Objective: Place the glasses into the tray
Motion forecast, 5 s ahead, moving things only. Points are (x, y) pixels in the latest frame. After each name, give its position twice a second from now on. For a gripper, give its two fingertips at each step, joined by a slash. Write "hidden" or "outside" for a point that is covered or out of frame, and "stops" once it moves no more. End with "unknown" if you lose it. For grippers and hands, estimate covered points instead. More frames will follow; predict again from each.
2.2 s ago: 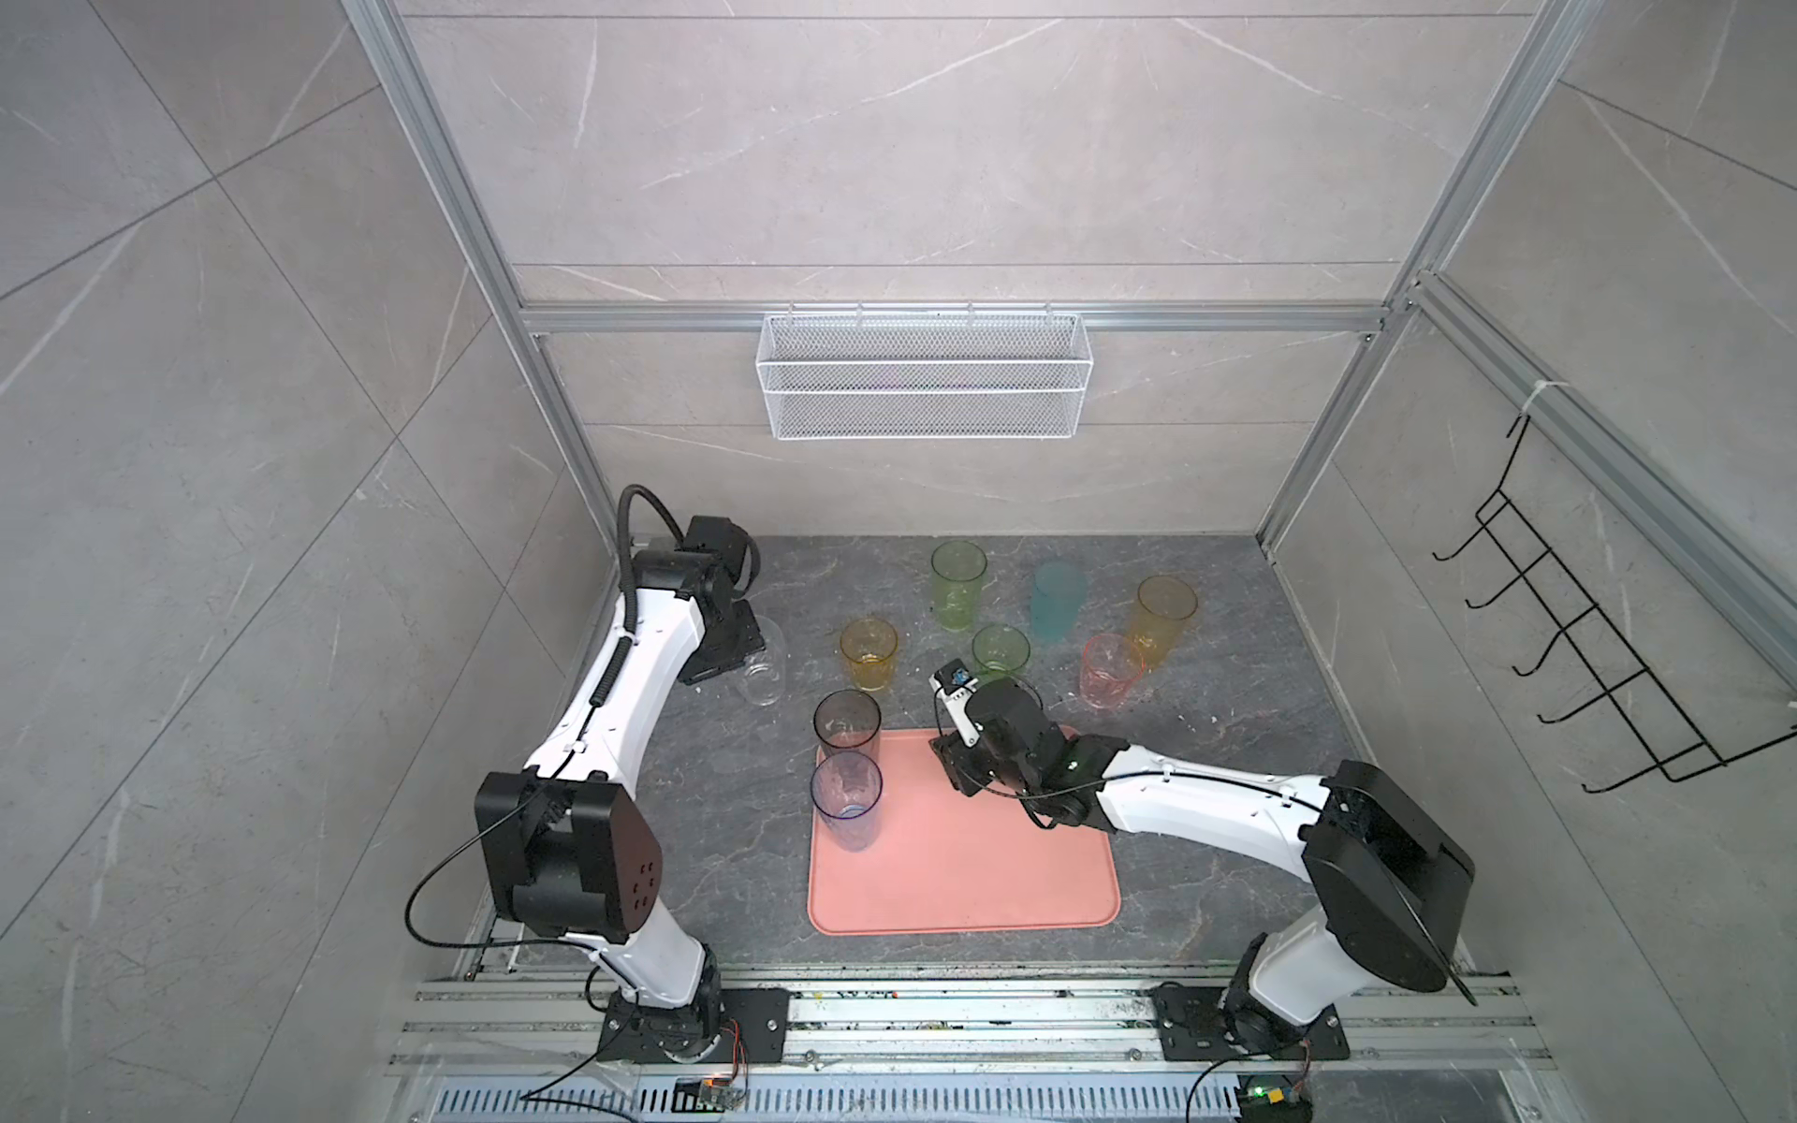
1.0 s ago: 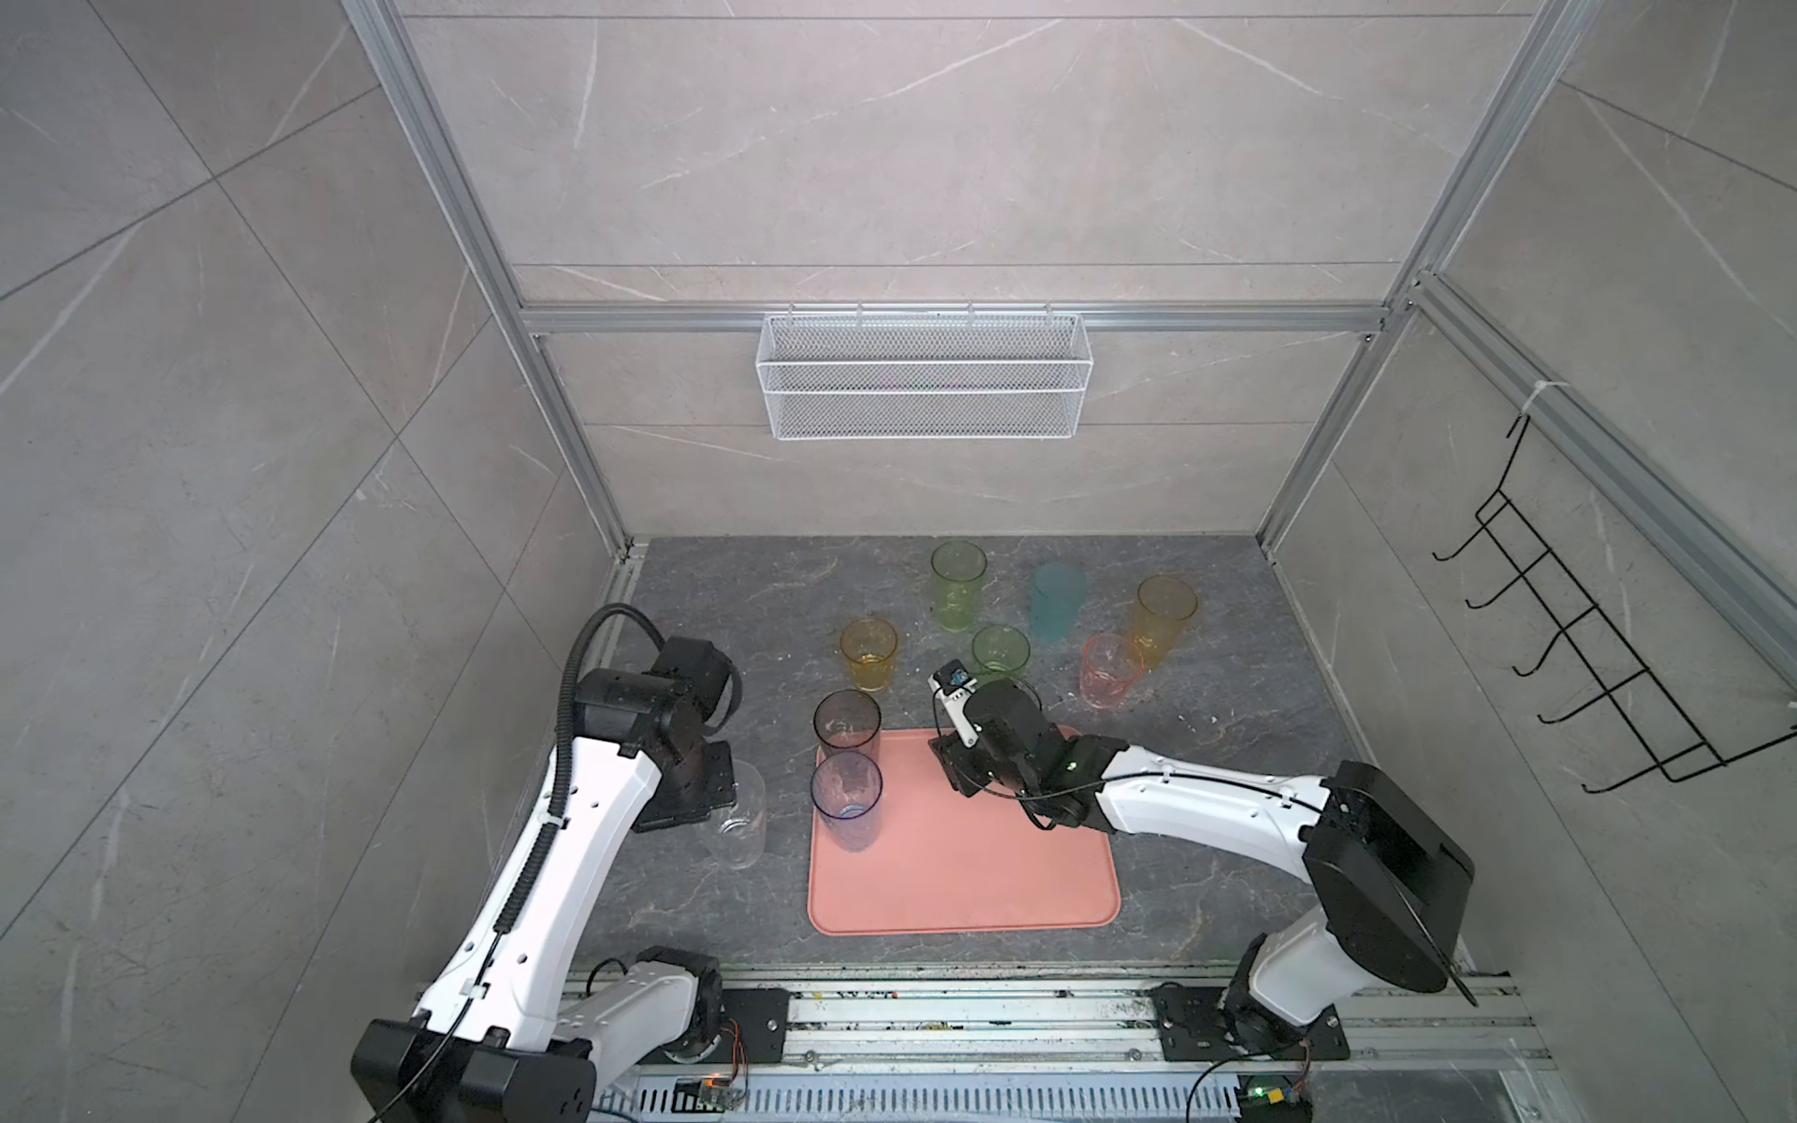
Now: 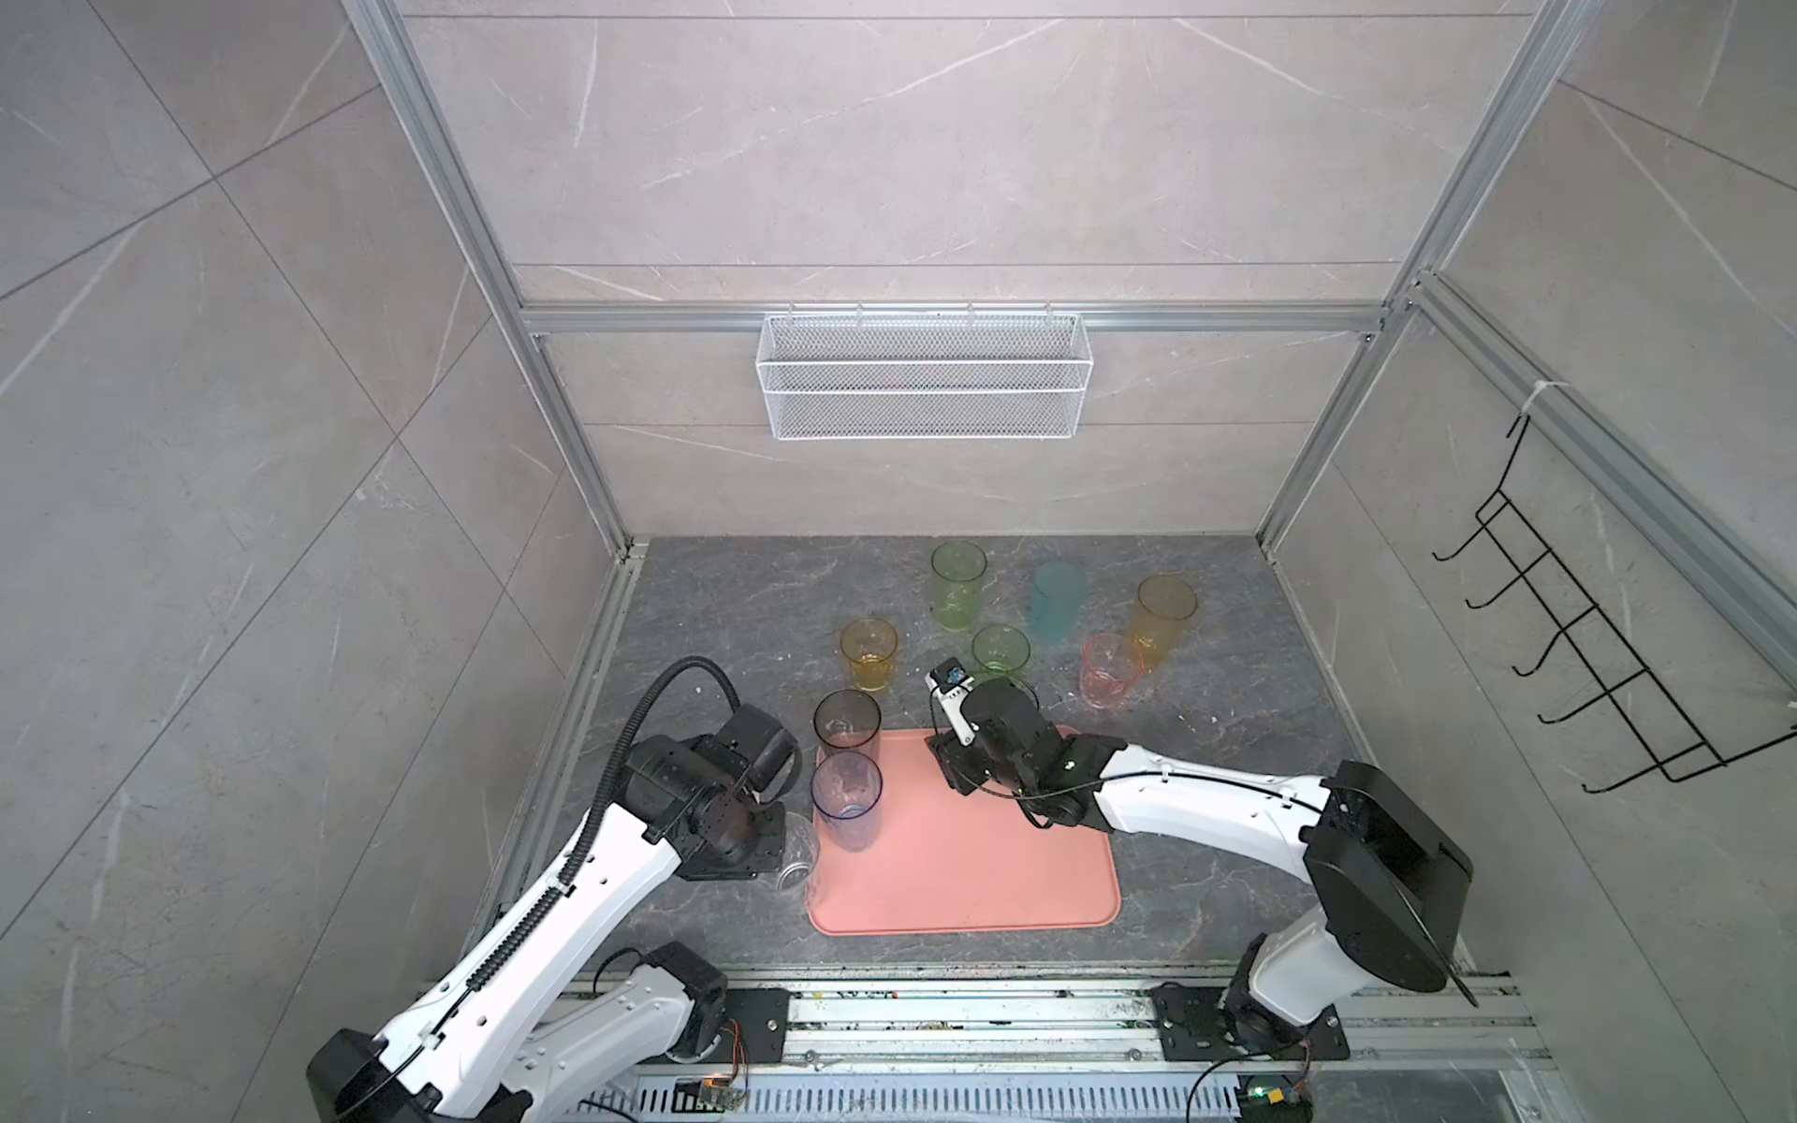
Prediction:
clear glass: (783, 856) (812, 870) (838, 873) stops
left gripper: (772, 856)/(778, 842) (800, 868)/(805, 854) (826, 870)/(829, 856) (835, 868)/(838, 854) (837, 868)/(844, 847) (837, 841)/(847, 811) (803, 786)/(811, 751) (761, 725)/(765, 687) stops
right gripper: (935, 750)/(963, 792) (932, 750)/(960, 792) (932, 750)/(960, 792) (930, 750)/(958, 792) (929, 750)/(957, 792) (932, 750)/(960, 792) (937, 701)/(960, 743) (942, 641)/(960, 683) (955, 554)/(958, 599) (956, 528)/(956, 568) (959, 523)/(958, 559)

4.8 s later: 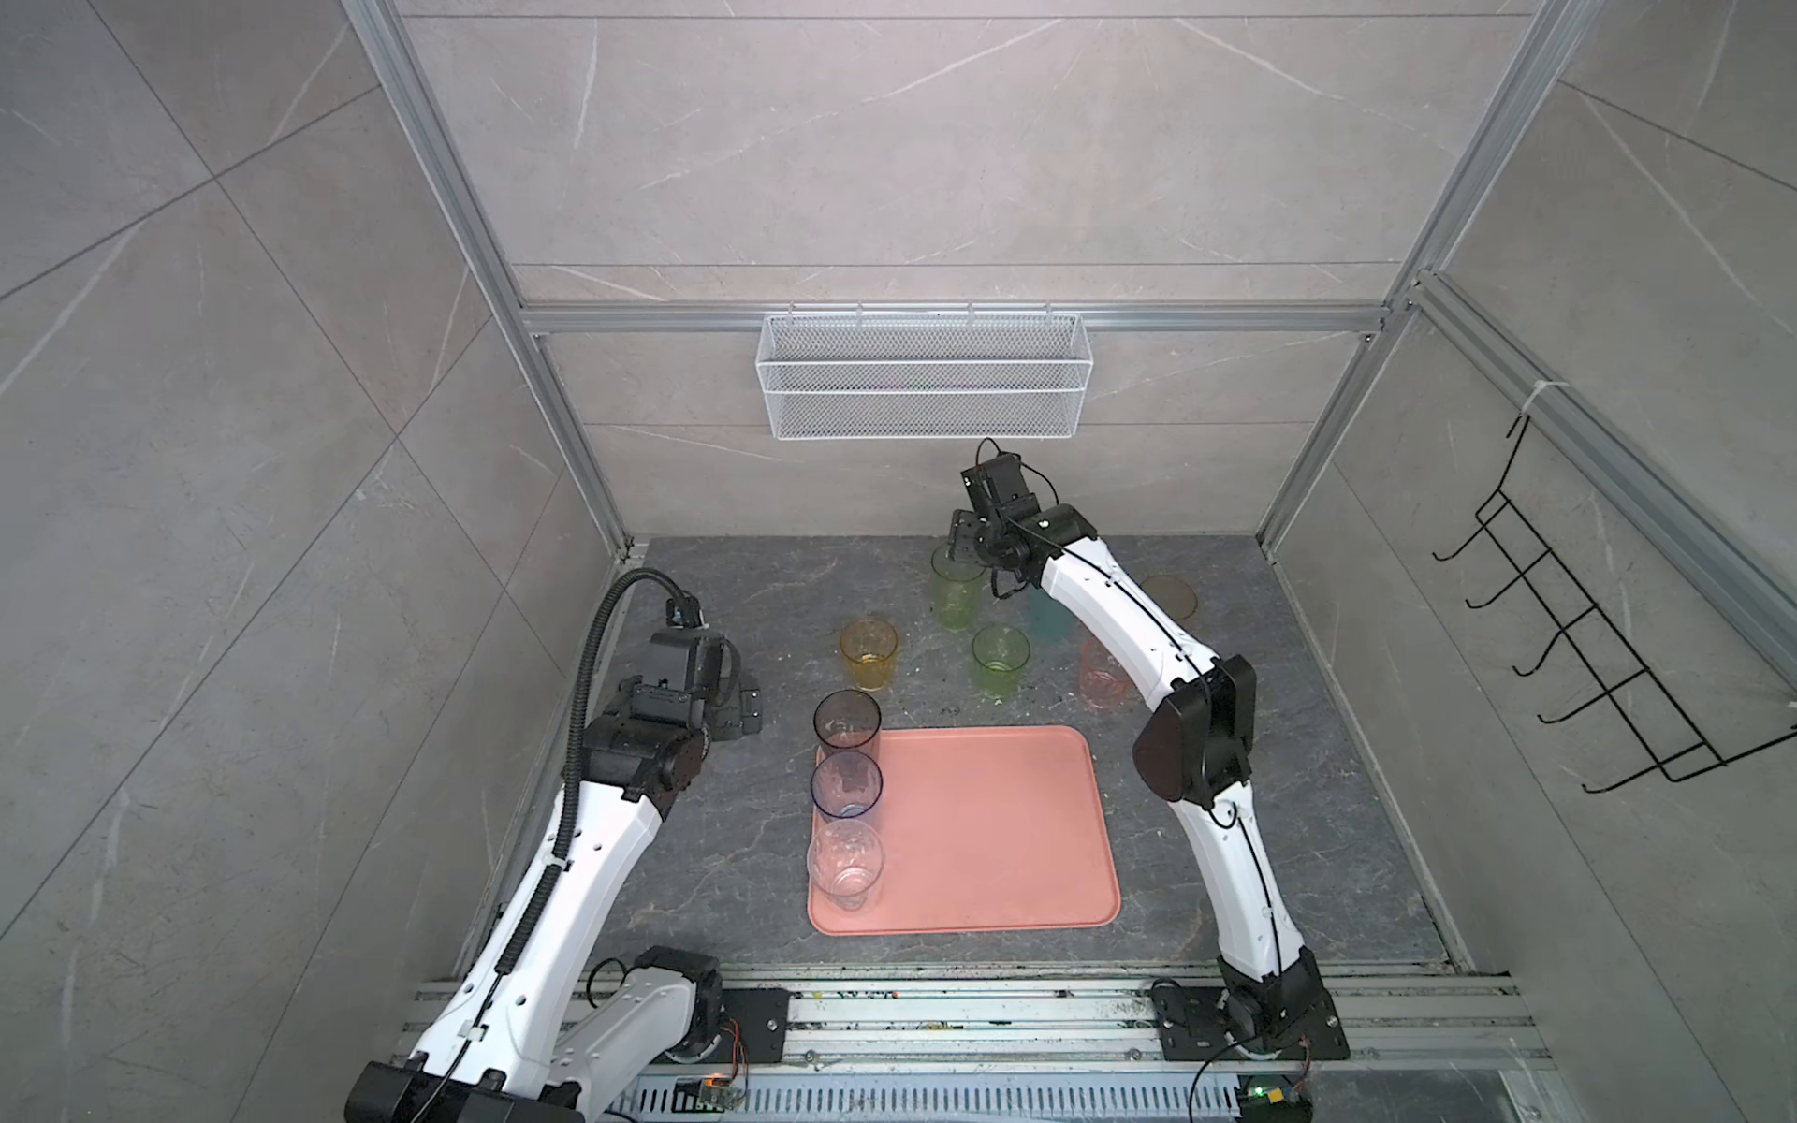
tall green glass: (957, 584) (957, 584) (957, 584) (956, 581) (955, 576) (956, 576) (962, 632) (969, 688) (965, 719) stops
right gripper: (955, 522)/(955, 559) (966, 525)/(963, 559) (963, 542)/(966, 573) (963, 554)/(967, 576) (963, 563)/(968, 576) (967, 563)/(973, 574) (974, 613)/(981, 625) (980, 662)/(988, 676) (976, 696)/(984, 710) (969, 708)/(978, 722) (966, 713)/(974, 727)

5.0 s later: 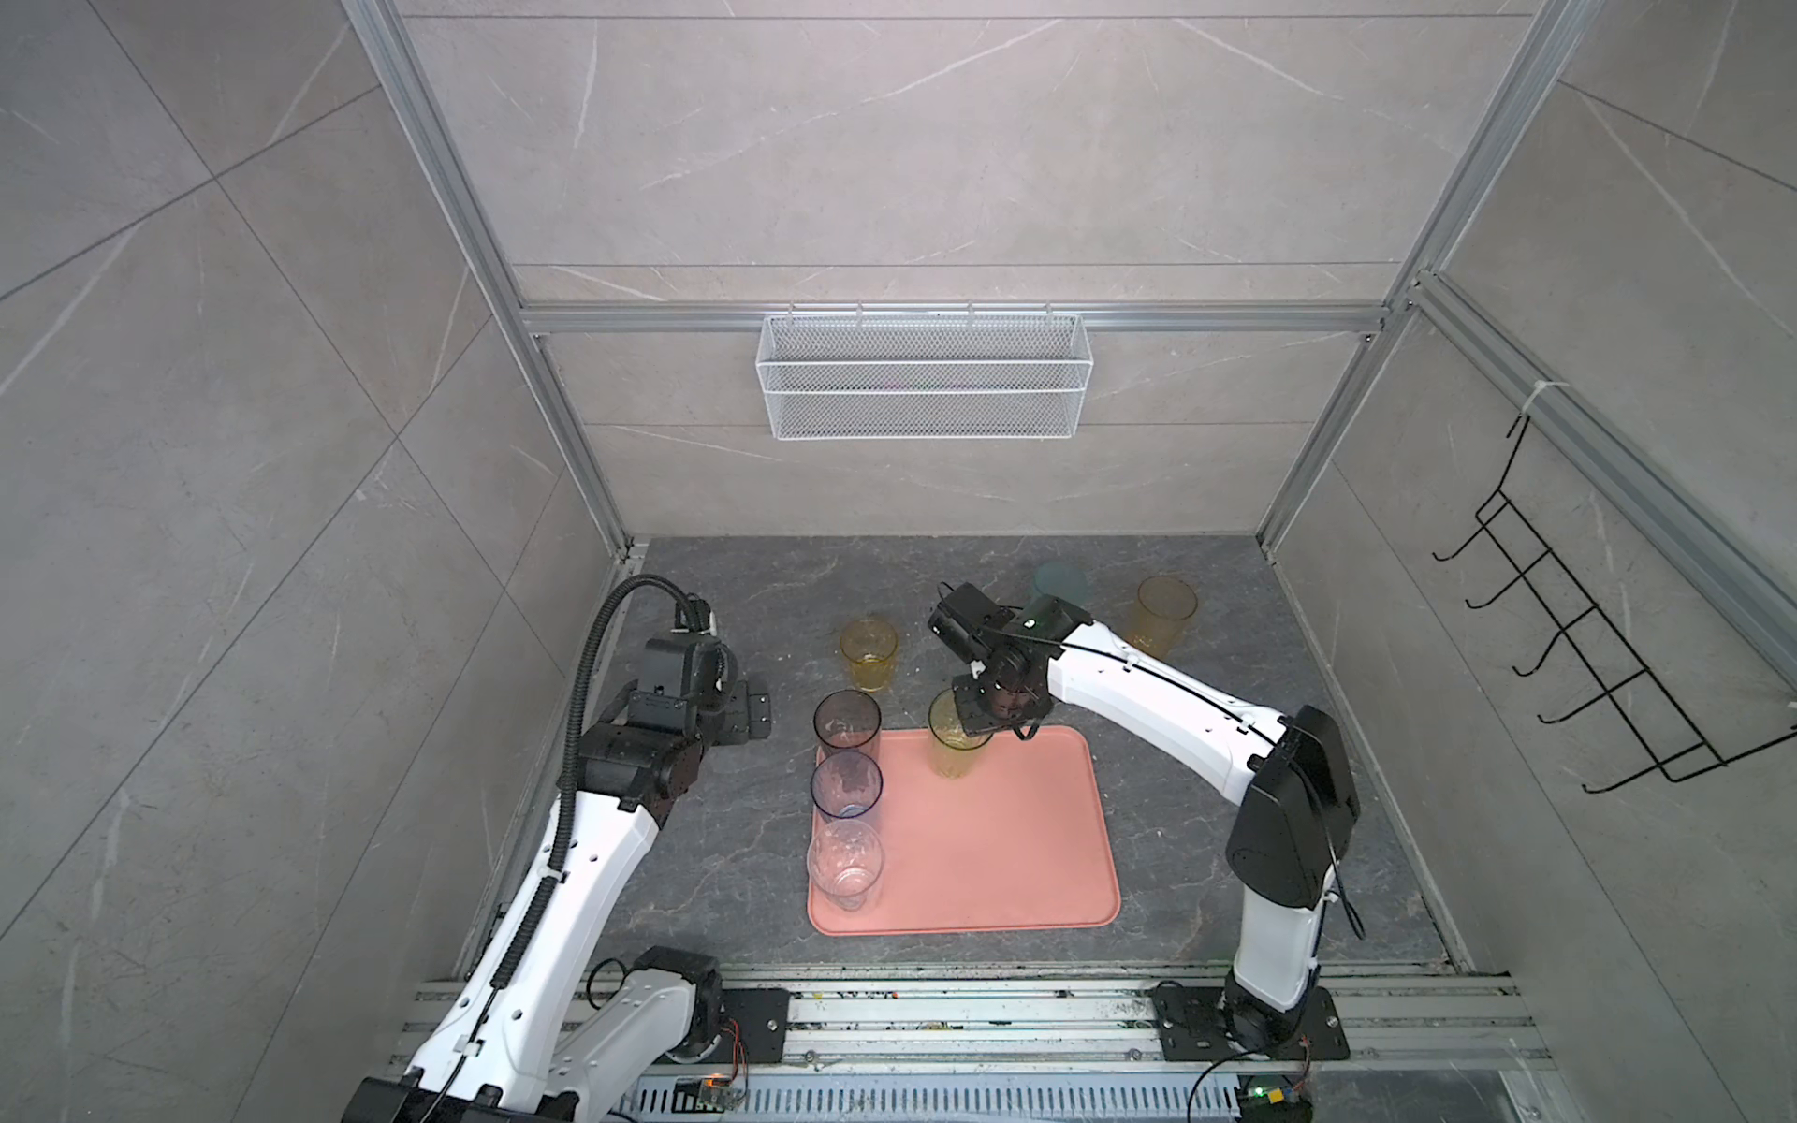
right gripper: (966, 713)/(974, 727) (961, 708)/(973, 726) (956, 689)/(969, 715) (979, 622)/(989, 659) (1041, 556)/(1043, 596) (1072, 535)/(1069, 575) (1068, 540)/(1066, 574) (1068, 550)/(1065, 579) (1065, 560)/(1062, 583) (1064, 568)/(1064, 584) (1060, 574)/(1063, 585)

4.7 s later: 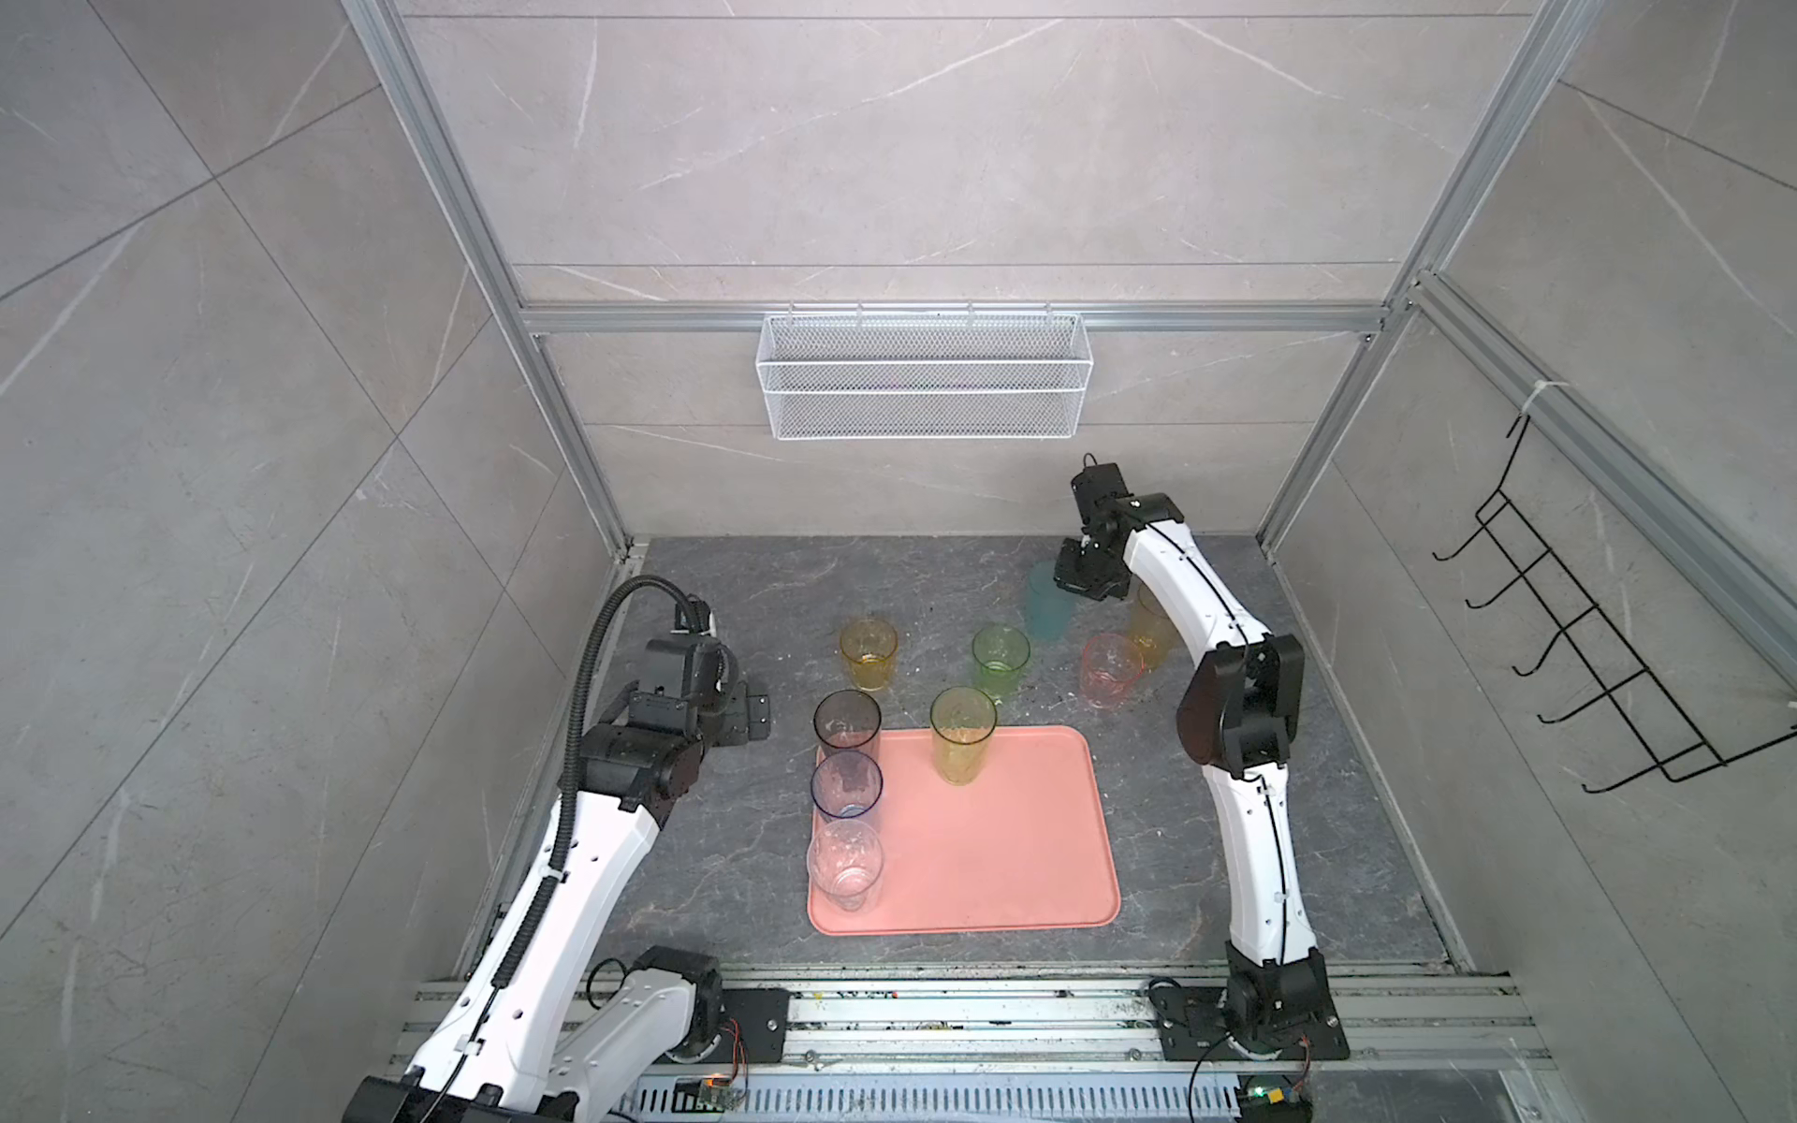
teal glass: (1053, 601) (1047, 601) (1045, 590) (1047, 582) (1061, 629) (1065, 724) (1035, 784) (999, 797) (982, 804) stops
right gripper: (1061, 573)/(1064, 584) (1060, 575)/(1062, 586) (1061, 566)/(1064, 578) (1068, 561)/(1071, 574) (1083, 610)/(1087, 624) (1081, 709)/(1088, 724) (1045, 773)/(1053, 787) (1010, 786)/(1019, 800) (992, 793)/(1000, 807) (983, 795)/(991, 809) (977, 791)/(987, 810)

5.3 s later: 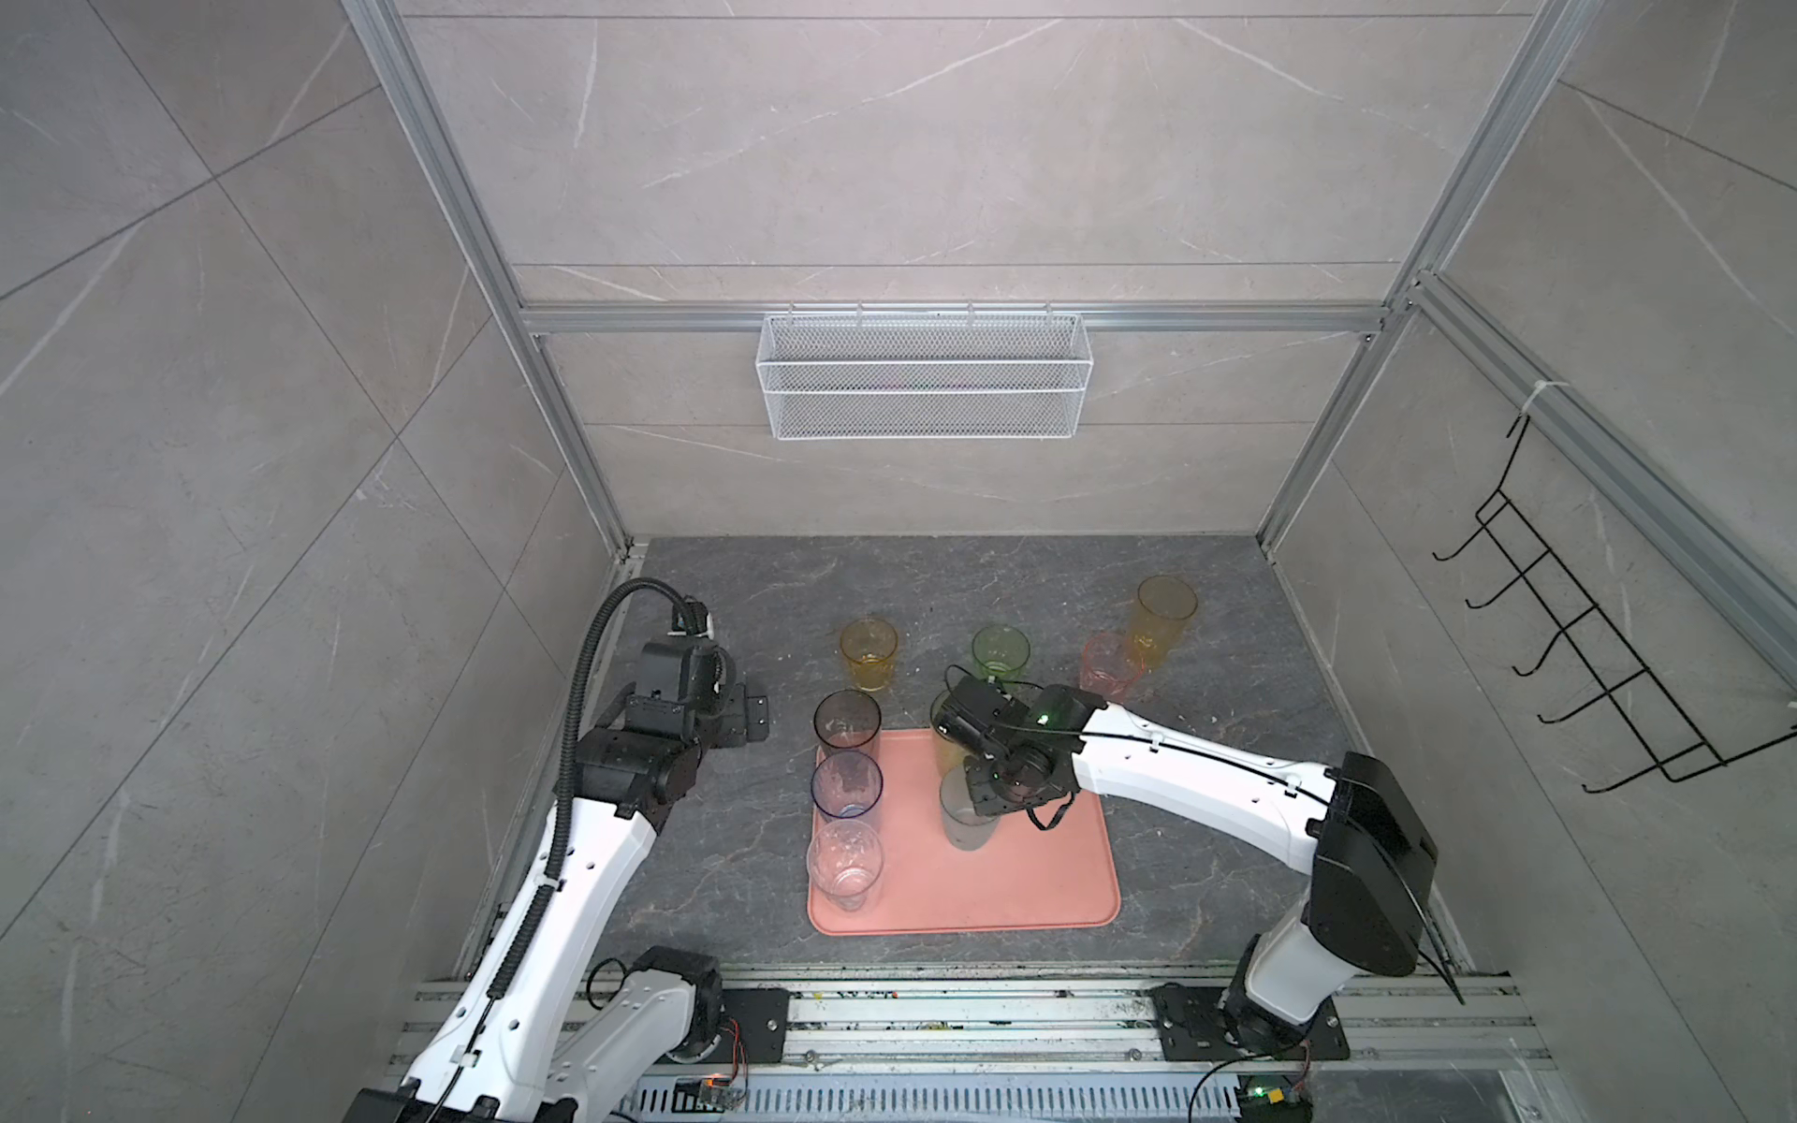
right gripper: (974, 786)/(985, 811) (982, 748)/(996, 781) (1017, 661)/(1027, 700) (1082, 583)/(1081, 623) (1140, 561)/(1130, 598) (1166, 571)/(1154, 604) (1170, 578)/(1157, 607) (1167, 589)/(1157, 610) stops

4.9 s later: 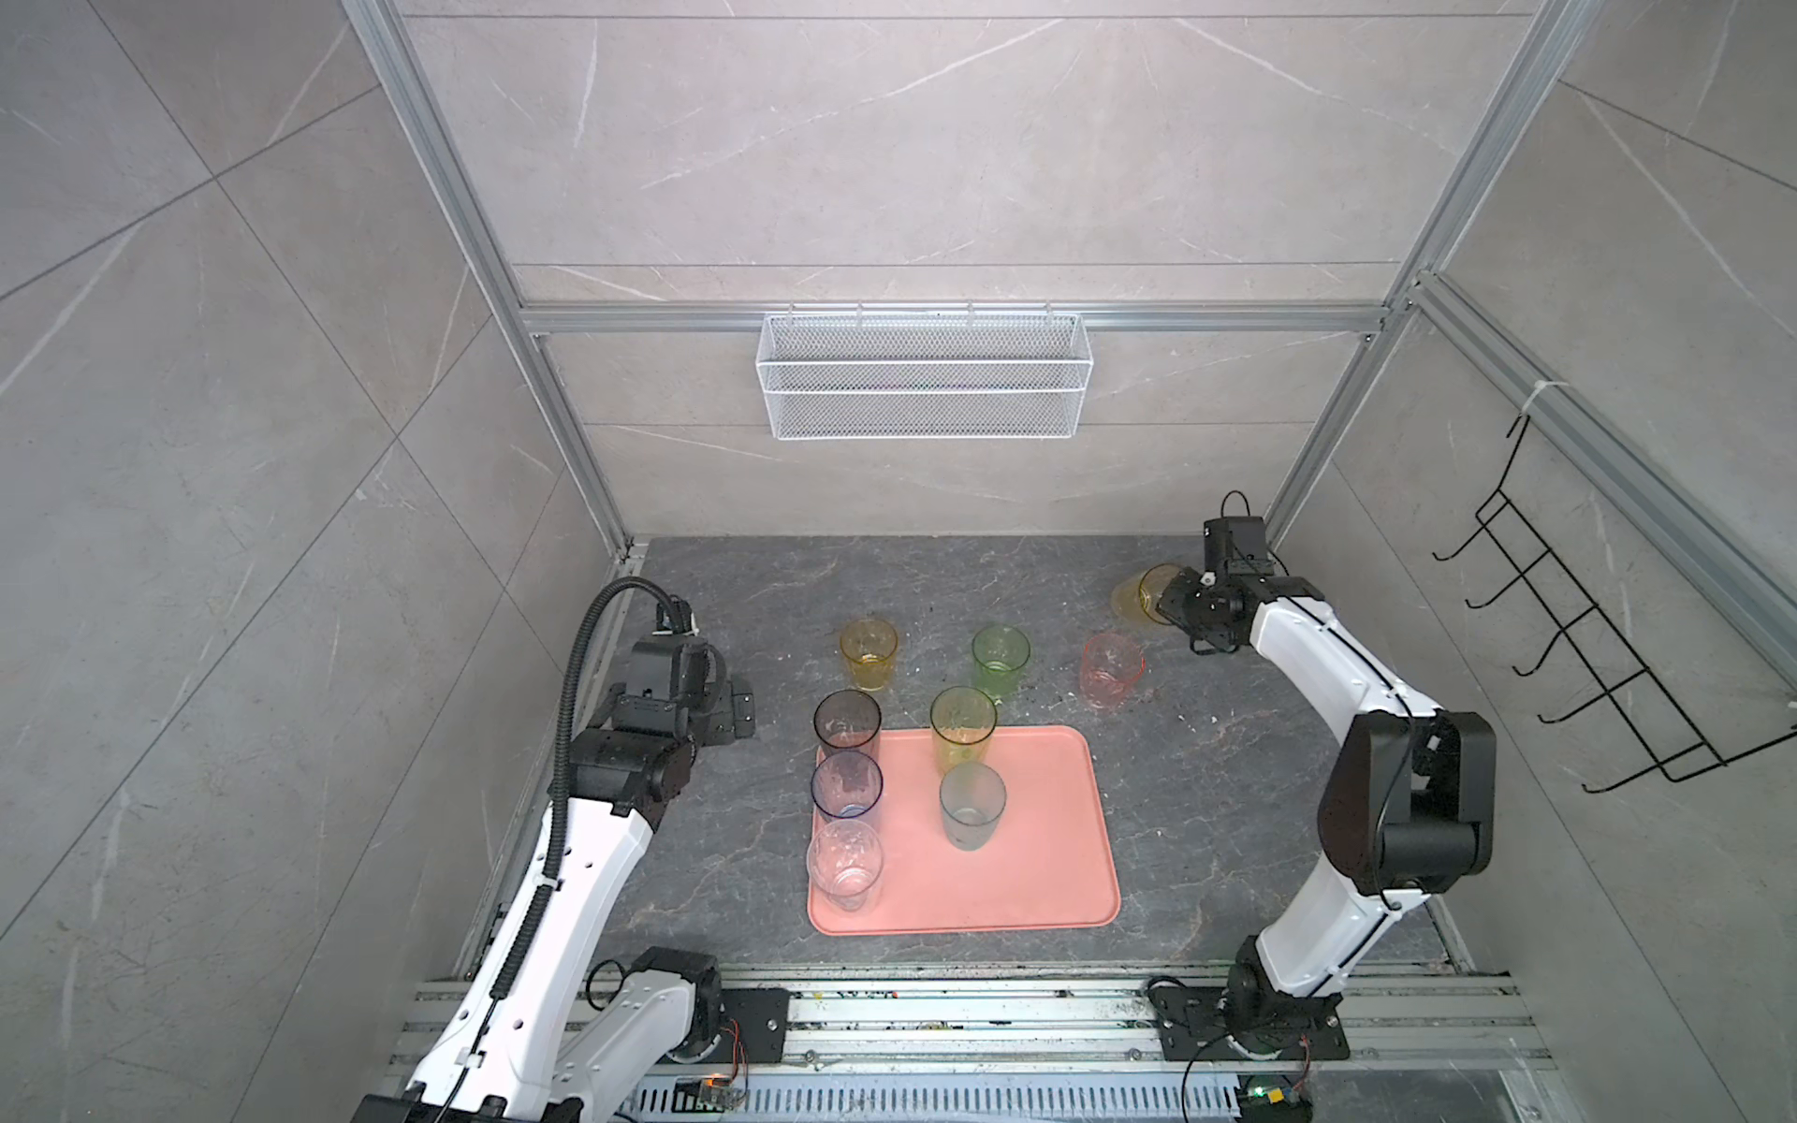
tall amber glass: (1151, 595) (1136, 591) (1101, 629) (1091, 695) (1085, 779) (1055, 828) (1016, 856) (999, 860) (985, 862) stops
right gripper: (1168, 595)/(1168, 606) (1159, 593)/(1159, 606) (1134, 625)/(1136, 639) (1126, 687)/(1129, 702) (1105, 771)/(1110, 785) (1064, 822)/(1072, 836) (1025, 850)/(1033, 864) (1008, 855)/(1016, 869) (994, 856)/(1002, 870) (979, 847)/(993, 870) (968, 811)/(984, 842)

